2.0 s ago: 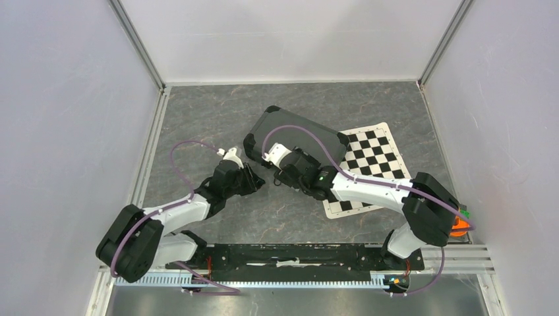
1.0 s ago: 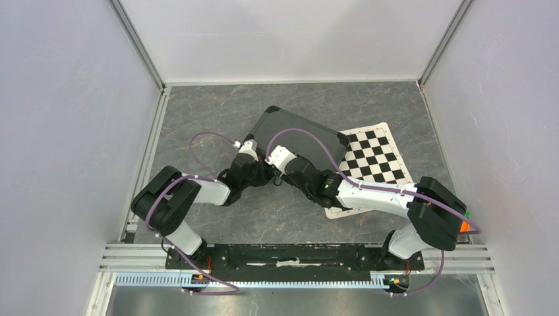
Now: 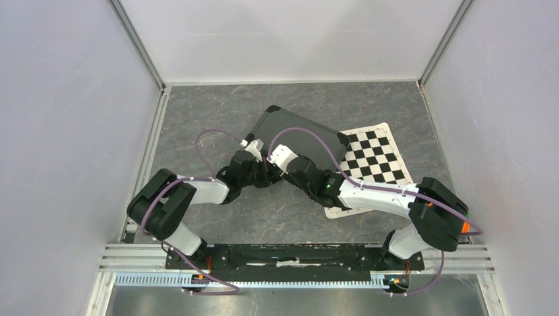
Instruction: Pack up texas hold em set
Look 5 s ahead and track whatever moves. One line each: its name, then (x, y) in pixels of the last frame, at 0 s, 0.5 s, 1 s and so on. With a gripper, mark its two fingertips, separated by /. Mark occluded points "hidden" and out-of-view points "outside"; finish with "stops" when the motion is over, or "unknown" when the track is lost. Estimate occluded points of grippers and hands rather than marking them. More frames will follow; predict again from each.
robot's right gripper: (293, 172)/(300, 164) (293, 172)/(300, 164) (285, 173)/(296, 160) (282, 169)/(292, 158) stops

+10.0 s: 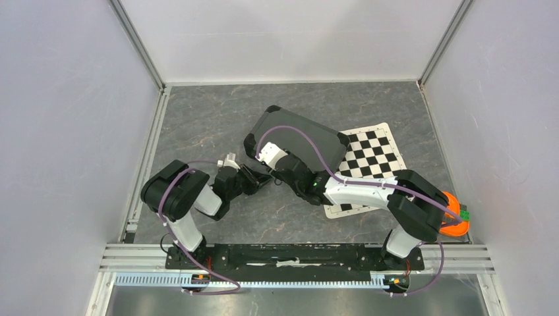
robot's left gripper: (269, 178)/(270, 176) (270, 177)/(272, 174) (273, 175)/(276, 173) (278, 176)/(280, 175) (280, 175)/(281, 175) (278, 174)/(279, 174) (274, 178)/(275, 178) (273, 178)/(273, 178) (263, 187)/(264, 187) (271, 178)/(275, 178) (276, 176)/(280, 177)

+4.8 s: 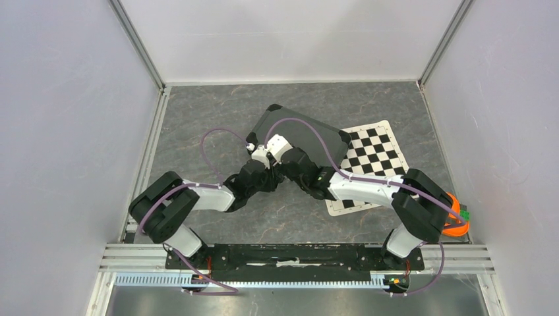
robot's left gripper: (275, 177)/(279, 178) (276, 173)/(279, 173) (276, 173)/(279, 174) (275, 178)/(277, 178) (275, 181)/(277, 181) (274, 185)/(276, 185) (270, 194)/(273, 194) (251, 181)/(273, 181) (254, 180)/(275, 180) (255, 173)/(275, 172) (260, 177)/(278, 177)
robot's right gripper: (285, 164)/(292, 157) (285, 164)/(292, 157) (286, 163)/(293, 157) (286, 163)/(293, 157) (286, 163)/(293, 157) (287, 161)/(294, 156) (287, 160)/(293, 155) (296, 167)/(304, 159) (295, 175)/(310, 158) (289, 165)/(304, 146) (292, 164)/(304, 150)

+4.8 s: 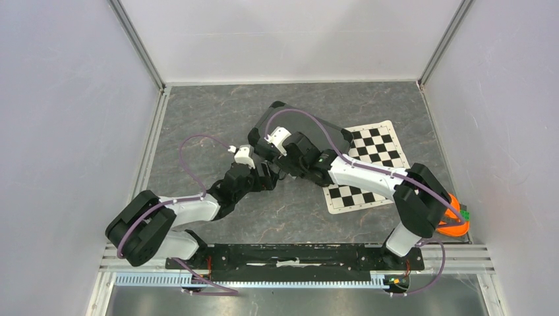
robot's left gripper: (258, 175)/(277, 175) (264, 174)/(281, 175) (272, 170)/(282, 171) (279, 170)/(283, 171) (281, 168)/(281, 168) (280, 171)/(280, 171) (279, 172)/(279, 172) (278, 173)/(278, 173) (277, 172)/(277, 172) (276, 174)/(276, 174) (264, 182)/(269, 182)
robot's right gripper: (292, 165)/(305, 149) (291, 163)/(302, 151) (290, 162)/(299, 151) (289, 161)/(298, 151) (291, 156)/(300, 148) (291, 155)/(300, 148) (293, 151)/(302, 144) (293, 150)/(302, 144) (298, 145)/(307, 139) (301, 149)/(309, 143) (304, 164)/(312, 157)

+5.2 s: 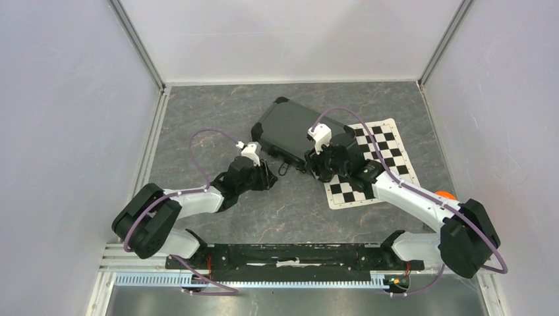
robot's left gripper: (269, 177)/(276, 178) (274, 172)/(283, 173) (275, 166)/(284, 168) (268, 171)/(276, 171) (272, 172)/(275, 172) (277, 164)/(277, 164) (282, 166)/(282, 166) stops
robot's right gripper: (305, 166)/(316, 157) (303, 165)/(318, 152) (298, 151)/(310, 141) (310, 148)/(310, 148) (307, 148)/(307, 148) (304, 149)/(304, 149) (302, 150)/(302, 150) (302, 150)/(302, 150) (291, 155)/(298, 149) (283, 162)/(295, 149) (282, 162)/(295, 148)

